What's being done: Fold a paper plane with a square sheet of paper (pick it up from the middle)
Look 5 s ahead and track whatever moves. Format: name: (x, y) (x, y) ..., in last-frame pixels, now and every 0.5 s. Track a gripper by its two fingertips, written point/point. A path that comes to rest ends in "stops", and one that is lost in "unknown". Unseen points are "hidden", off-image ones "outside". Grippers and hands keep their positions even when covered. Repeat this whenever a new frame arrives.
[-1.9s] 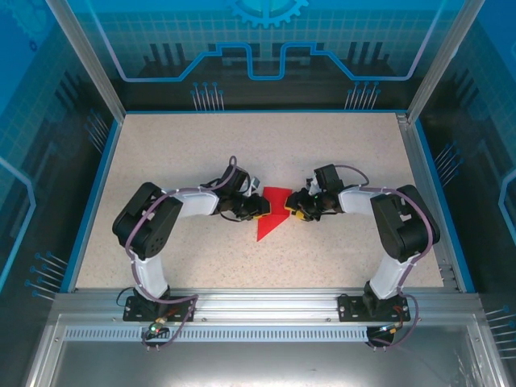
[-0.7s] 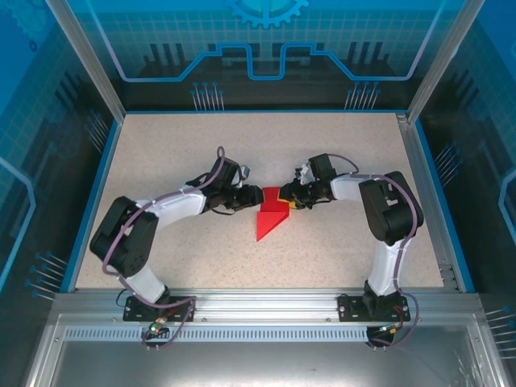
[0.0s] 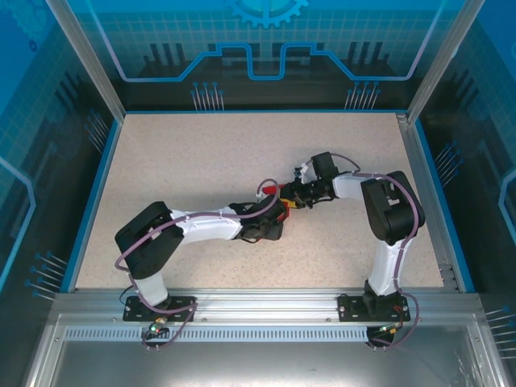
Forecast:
robot's right gripper: (278, 199)/(281, 202) (277, 196)/(279, 199) (277, 197)/(280, 199) (278, 198)/(279, 198) (279, 199)/(279, 199) (279, 199)/(279, 199) (279, 199)/(279, 199) (279, 199)/(279, 199) (281, 195)/(287, 199) (289, 196)/(295, 200) (272, 204)/(273, 205)

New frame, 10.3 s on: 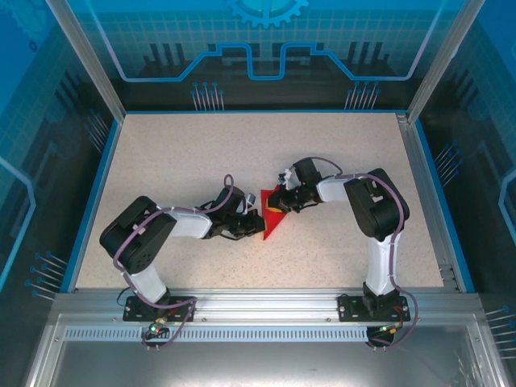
robot's left gripper: (266, 229)/(266, 229) (264, 232)/(269, 230) (263, 229)/(267, 228) (265, 232)/(265, 231) (266, 234)/(268, 234) (269, 236)/(270, 235) (261, 245)/(266, 244) (271, 222)/(275, 220) (274, 227)/(277, 225) (276, 236)/(278, 234) (272, 220)/(275, 218)

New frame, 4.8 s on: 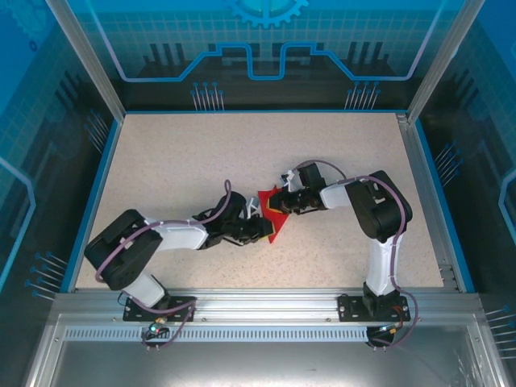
red folded paper: (273, 211) (273, 211) (273, 211) (273, 211) (273, 212) (272, 218) (272, 221) stops
robot's left gripper: (271, 233)/(274, 231) (274, 221)/(277, 220) (276, 231)/(279, 229) (276, 238)/(279, 236) (268, 253)/(271, 252) (243, 233)/(248, 230) (269, 226)/(272, 224) (267, 228)/(267, 228) (265, 233)/(265, 233) stops

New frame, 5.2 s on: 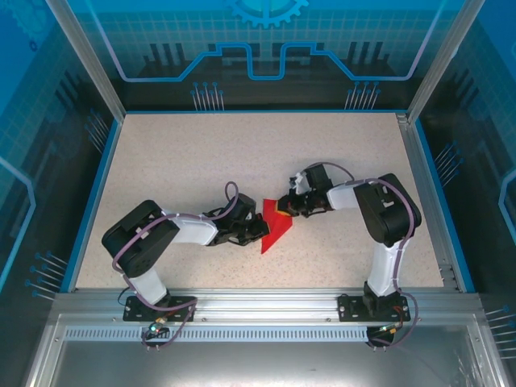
robot's left gripper: (267, 233)/(267, 233) (267, 233)/(267, 233) (267, 233)/(267, 233) (259, 237)/(260, 237) (271, 222)/(273, 221) (267, 237)/(269, 236) (266, 246)/(268, 245) (257, 258)/(262, 256) (242, 248)/(251, 244) (260, 224)/(271, 221) (260, 226)/(268, 224)
robot's right gripper: (277, 210)/(277, 210) (291, 193)/(291, 193) (274, 208)/(274, 208) (274, 211)/(274, 211) (274, 211)/(274, 211) (274, 211)/(274, 211) (274, 212)/(274, 212) (274, 212)/(274, 212) (277, 211)/(281, 212) (291, 218)/(298, 222) (290, 222)/(295, 224)

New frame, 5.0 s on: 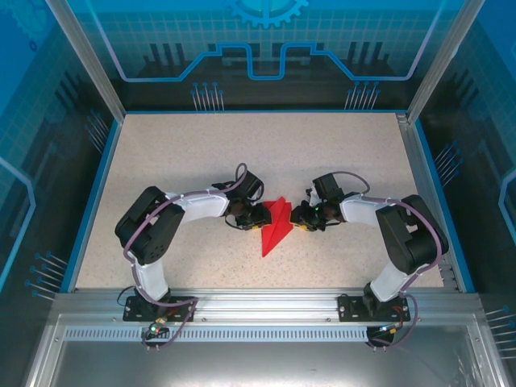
red folded paper: (276, 223) (276, 223) (274, 222) (272, 221) (272, 221) (272, 221) (273, 219) (273, 213) (273, 208) (263, 214) (262, 214)
robot's left gripper: (260, 226)/(268, 224) (260, 226)/(266, 225) (260, 226)/(265, 225) (260, 226)/(264, 225) (260, 226)/(263, 224) (260, 226)/(263, 223) (260, 226)/(263, 223) (248, 222)/(254, 219) (212, 220)/(221, 215) (199, 223)/(210, 214) (233, 220)/(245, 212)
robot's right gripper: (290, 222)/(295, 225) (288, 223)/(294, 226) (287, 226)/(294, 229) (277, 216)/(284, 221) (271, 221)/(281, 227) (267, 220)/(277, 226) (269, 221)/(276, 225) (274, 211)/(274, 211) (282, 194)/(284, 193) (250, 220)/(267, 213) (272, 212)/(274, 212)

